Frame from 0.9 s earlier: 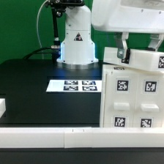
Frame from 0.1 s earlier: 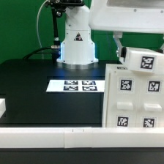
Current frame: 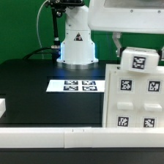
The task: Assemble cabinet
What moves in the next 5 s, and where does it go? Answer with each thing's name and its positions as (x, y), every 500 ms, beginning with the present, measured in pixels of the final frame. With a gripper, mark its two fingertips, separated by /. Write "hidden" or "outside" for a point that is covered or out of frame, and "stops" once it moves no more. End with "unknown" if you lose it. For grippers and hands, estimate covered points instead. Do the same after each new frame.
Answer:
gripper: (125, 57)/(155, 59) (134, 56)/(157, 58) (133, 56)/(159, 60) (126, 45)/outside (124, 46)/outside (133, 49)/outside (137, 49)/(152, 45) (141, 59)/(139, 52) (138, 58)/(139, 53) (130, 56)/(148, 54) (126, 55)/(156, 55)

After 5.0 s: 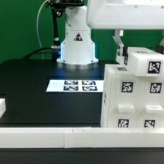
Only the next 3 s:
gripper: (126, 55)/(156, 55) (126, 56)/(157, 57) (131, 56)/(153, 58) (136, 56)/(148, 58) (140, 56)/(145, 58) (140, 46)/(151, 47) (142, 30)/(156, 27)

